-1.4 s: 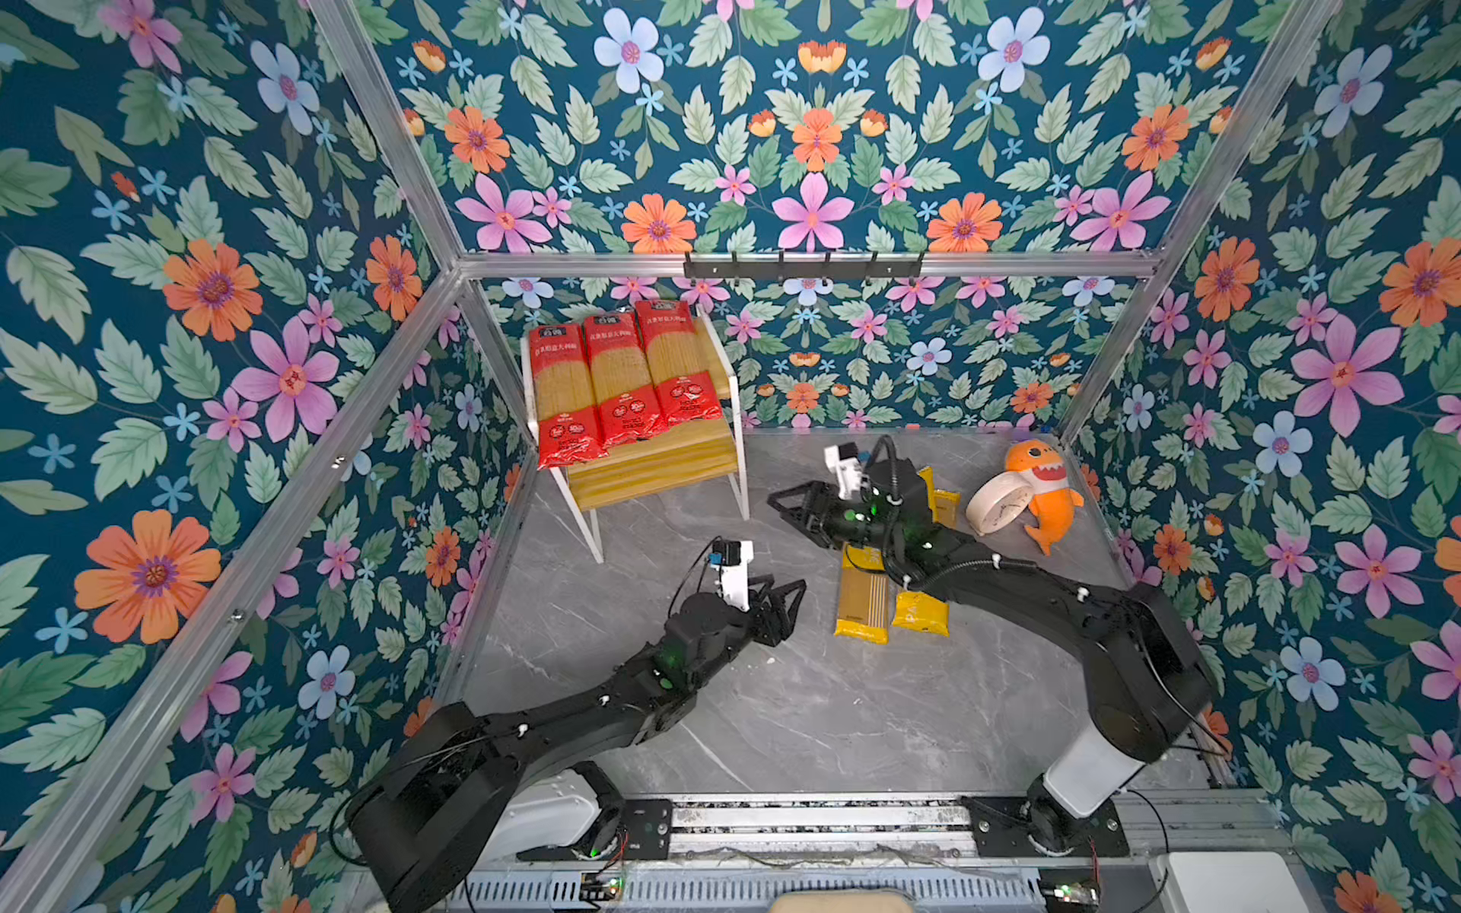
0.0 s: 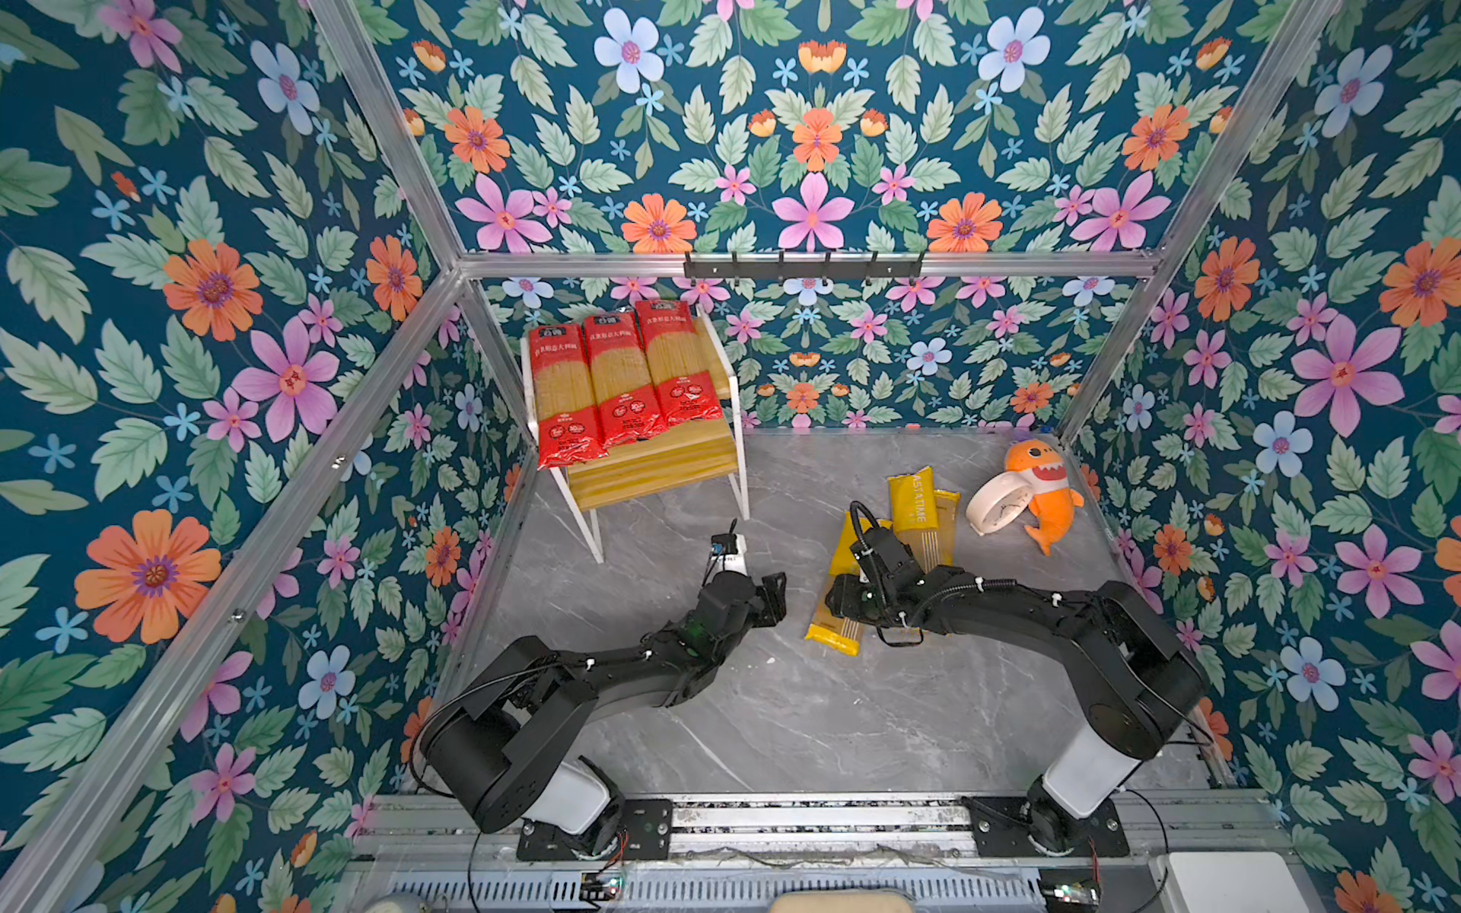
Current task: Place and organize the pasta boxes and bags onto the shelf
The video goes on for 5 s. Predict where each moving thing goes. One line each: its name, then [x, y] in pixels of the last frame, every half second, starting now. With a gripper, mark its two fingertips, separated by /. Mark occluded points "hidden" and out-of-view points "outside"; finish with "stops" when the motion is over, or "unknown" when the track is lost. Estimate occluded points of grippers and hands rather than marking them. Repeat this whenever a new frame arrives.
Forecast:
yellow spaghetti bag: [849, 577] [845, 585] [842, 593] [838, 600] [845, 619] [804, 584] [774, 568] [751, 563] [728, 559] [709, 551] [693, 541]
robot's left gripper: [752, 580]/[783, 577] [793, 583]/[821, 582] [816, 605]/[842, 601] [795, 623]/[819, 617] [765, 625]/[792, 619] [764, 616]/[787, 616] [744, 590]/[766, 597] [762, 604]/[773, 608] [755, 606]/[759, 607] [715, 577]/[718, 575] [709, 569]/[711, 566]
robot's right gripper: [829, 606]/[855, 612] [869, 602]/[895, 613] [868, 562]/[887, 575] [845, 568]/[846, 569] [843, 582]/[844, 582] [806, 562]/[806, 562] [778, 535]/[779, 535] [761, 530]/[761, 530] [773, 541]/[776, 541] [761, 591]/[767, 593] [737, 594]/[739, 595]

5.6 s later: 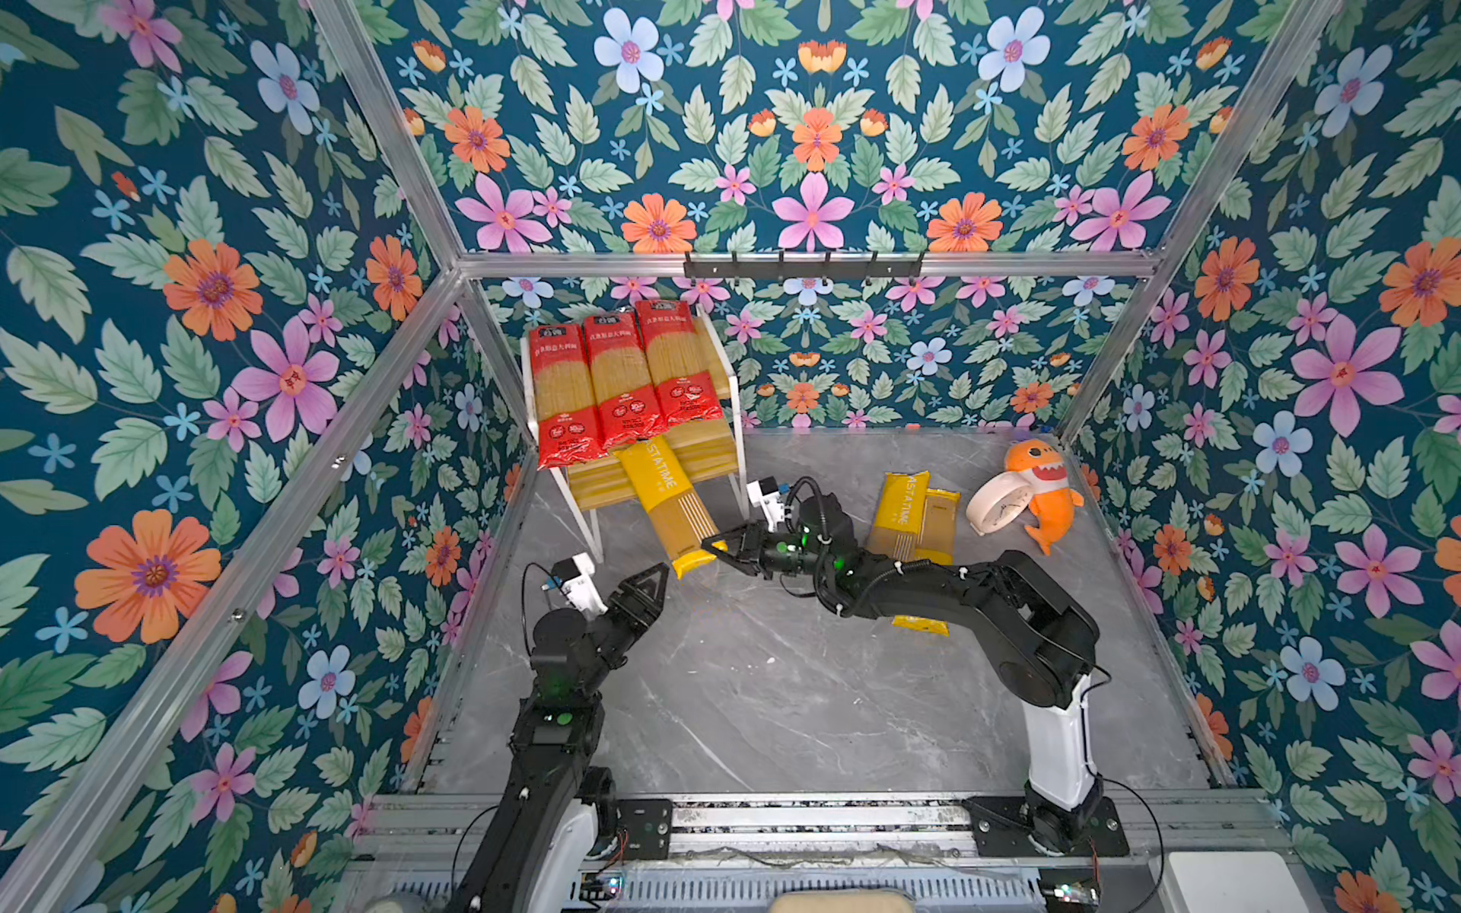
yellow spaghetti bag: [669, 500] [628, 469] [594, 446] [588, 448] [598, 456] [605, 461] [602, 461] [598, 461] [596, 445] stops
robot's left gripper: [655, 583]/[667, 568] [634, 641]/[651, 619] [637, 649]/[652, 627] [638, 646]/[653, 624] [638, 638]/[655, 618] [649, 623]/[666, 605] [650, 631]/[664, 612] [650, 635]/[664, 616] [651, 638]/[665, 619] [652, 636]/[666, 618] [691, 629]/[712, 616]
robot's right gripper: [703, 543]/[705, 544] [647, 502]/[649, 504] [614, 498]/[616, 499] [611, 499]/[618, 506] [638, 516]/[648, 524] [661, 519]/[671, 526] [629, 509]/[636, 514] [625, 531]/[636, 536] [624, 511]/[625, 511] [629, 517]/[638, 523] [712, 554]/[723, 560]

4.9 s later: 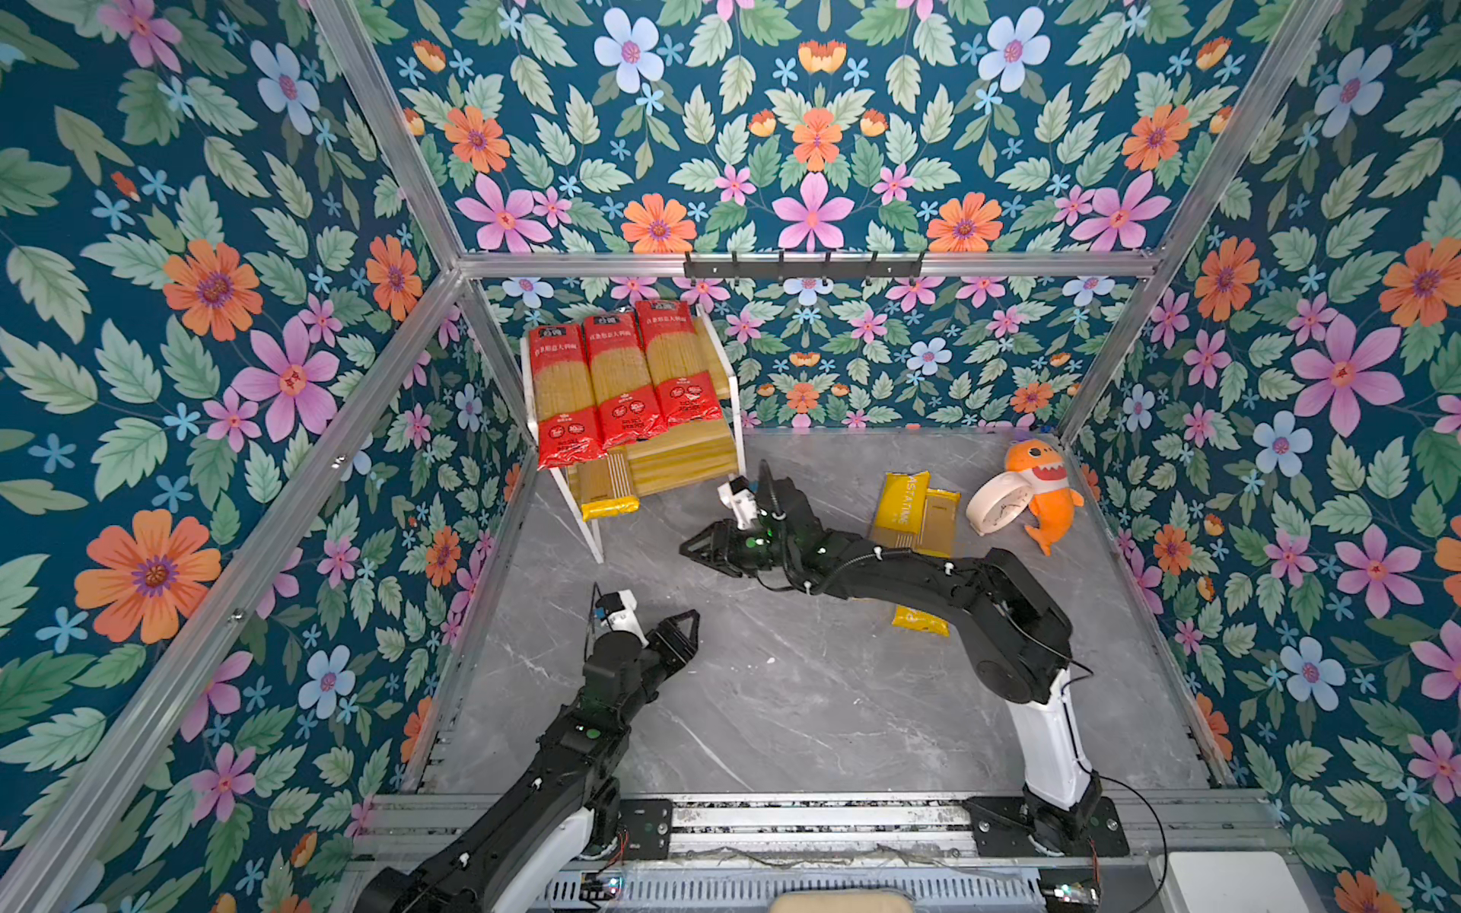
yellow spaghetti bag: [893, 536] [893, 536] [893, 536] [886, 534] [881, 532] [834, 562] [815, 614] [816, 617] [817, 619] [819, 602] [782, 576]
robot's left gripper: [678, 630]/[697, 615] [764, 616]/[789, 611] [786, 609]/[811, 606] [780, 612]/[805, 608] [771, 616]/[795, 610] [768, 617]/[792, 610] [756, 621]/[782, 611] [778, 642]/[802, 632] [780, 635]/[797, 626] [748, 612]/[768, 605] [761, 601]/[780, 609]
robot's right gripper: [683, 548]/[693, 554] [841, 558]/[865, 566] [891, 568]/[914, 580] [887, 564]/[905, 573] [881, 554]/[894, 561] [852, 570]/[853, 571] [832, 624]/[848, 626] [825, 606]/[843, 611] [825, 615]/[825, 615] [820, 597]/[821, 597] [781, 579]/[781, 579]

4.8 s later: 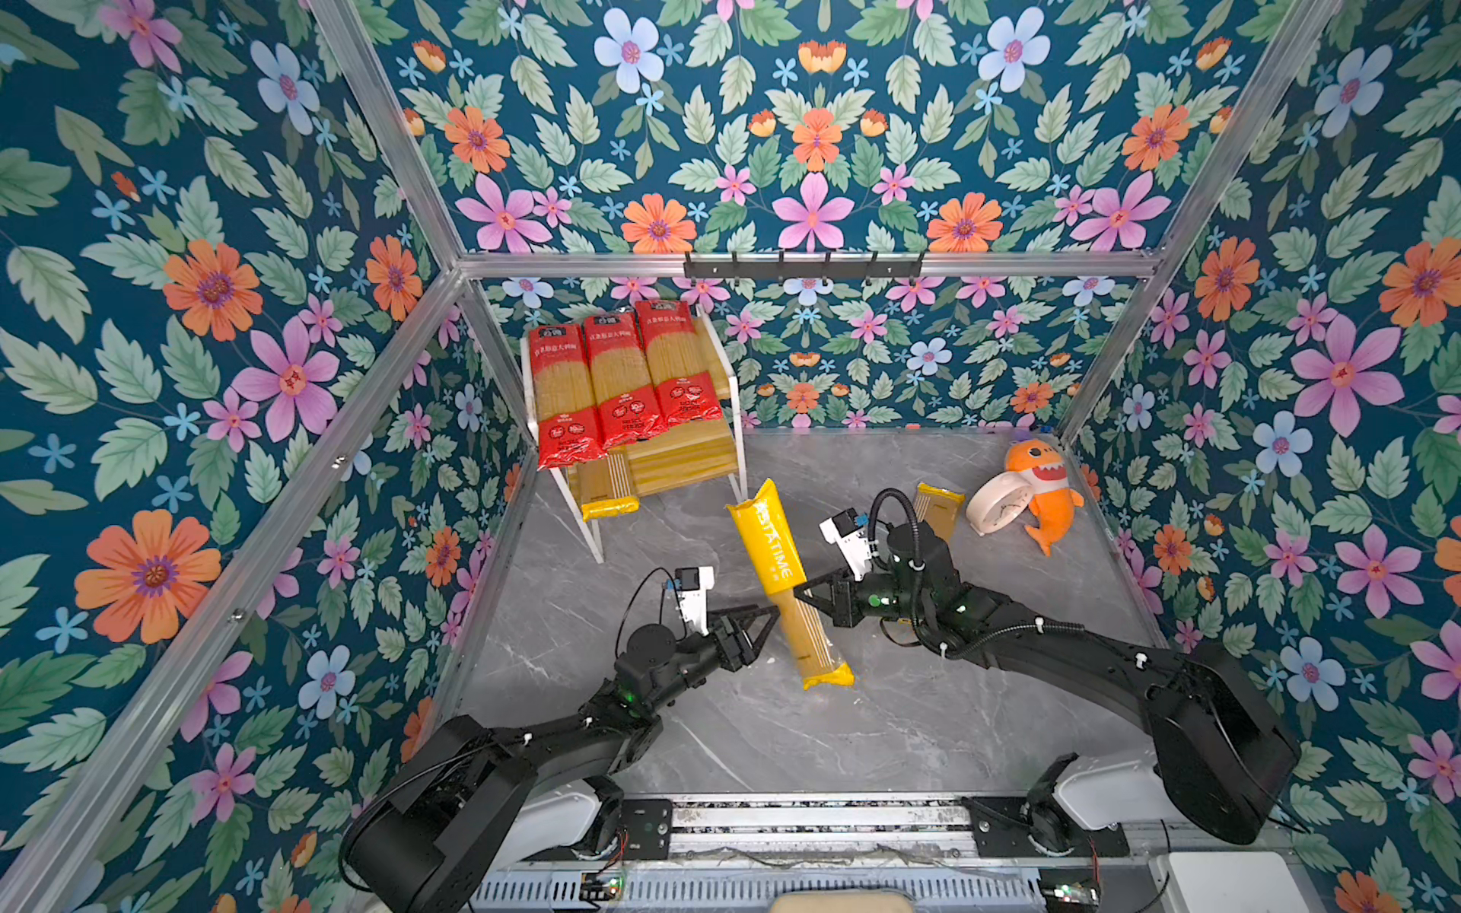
yellow spaghetti bag: [790, 582] [766, 563] [737, 549] [705, 541] [694, 543] [691, 541] [685, 505] [681, 453] [657, 440] stops
robot's left gripper: [757, 607]/[776, 609] [771, 596]/[784, 608] [771, 590]/[778, 594] [733, 575]/[739, 573] [726, 575]/[730, 571] [717, 573]/[726, 564] [700, 570]/[713, 561] [665, 605]/[683, 590] [645, 629]/[667, 612] stops
robot's right gripper: [794, 591]/[795, 591] [768, 570]/[768, 570] [767, 560]/[768, 557] [778, 611]/[790, 603] [742, 603]/[751, 601] [742, 592]/[745, 592] [727, 545]/[729, 546] [705, 491]/[708, 494] [673, 486]/[680, 494] [660, 487]/[663, 491] [655, 489]/[661, 499]

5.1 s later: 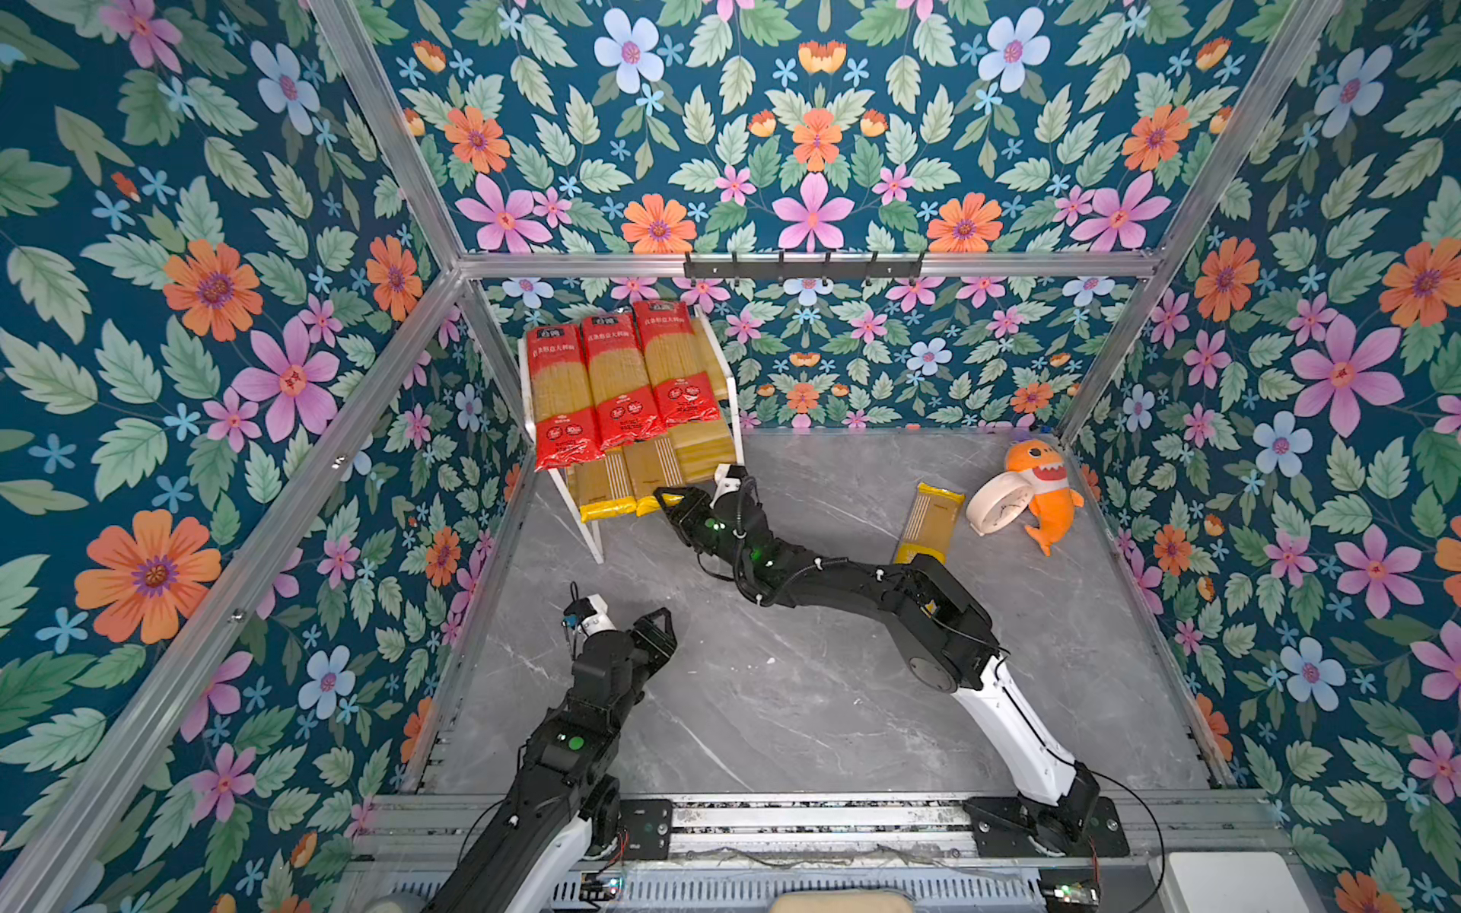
yellow spaghetti bag: [922, 555] [922, 555] [921, 555] [910, 562] [862, 597] [839, 613] [837, 612] [839, 601] [809, 558] [776, 537] [761, 549]
robot's left gripper: [649, 631]/[668, 613] [663, 620]/[684, 605] [758, 600]/[786, 597] [788, 605]/[817, 606] [780, 604]/[810, 604] [783, 617]/[811, 614] [770, 623]/[796, 616] [728, 604]/[752, 595] [746, 604]/[768, 603] [766, 578]/[780, 587] [782, 575]/[786, 580]
robot's right gripper: [657, 490]/[664, 502] [729, 534]/[739, 545] [864, 574]/[886, 588] [914, 599]/[935, 611] [872, 632]/[876, 633] [859, 607]/[879, 611] [844, 610]/[856, 611] [849, 602]/[851, 602] [814, 568]/[816, 567] [786, 551]/[787, 550] [777, 557]/[778, 556]

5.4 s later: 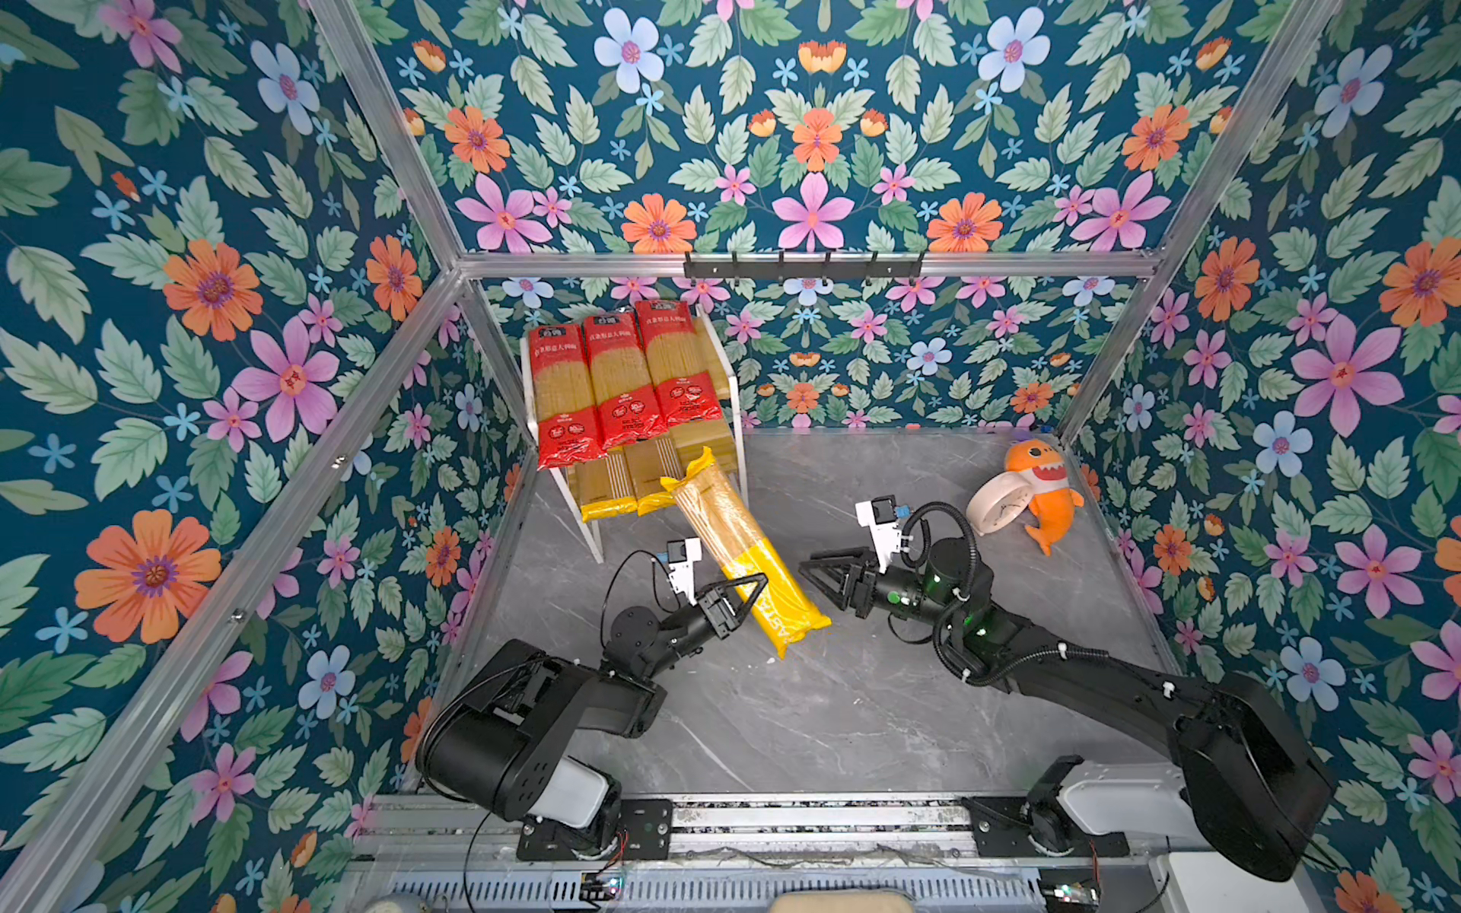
yellow spaghetti bag: [744, 552] [716, 546] [705, 539] [716, 542] [721, 544] [721, 546] [719, 545] [706, 519] [699, 467] [699, 429] [692, 429]
robot's left gripper: [761, 576]/[763, 576] [739, 567]/[741, 564] [729, 556]/[731, 553] [742, 560]/[743, 557] [744, 563]/[745, 560] [745, 562]/[746, 559] [744, 561]/[745, 558] [733, 562]/[737, 554] [708, 579]/[716, 574] [687, 612]/[704, 601] [686, 618]/[704, 607]
robot's right gripper: [800, 568]/[810, 559] [793, 619]/[809, 619] [767, 591]/[777, 596] [783, 604]/[793, 610] [785, 597]/[793, 603] [775, 593]/[785, 599] [766, 583]/[769, 585] [753, 558]/[756, 560] [734, 484]/[736, 488] [724, 451]/[726, 457] [723, 461]/[729, 478]

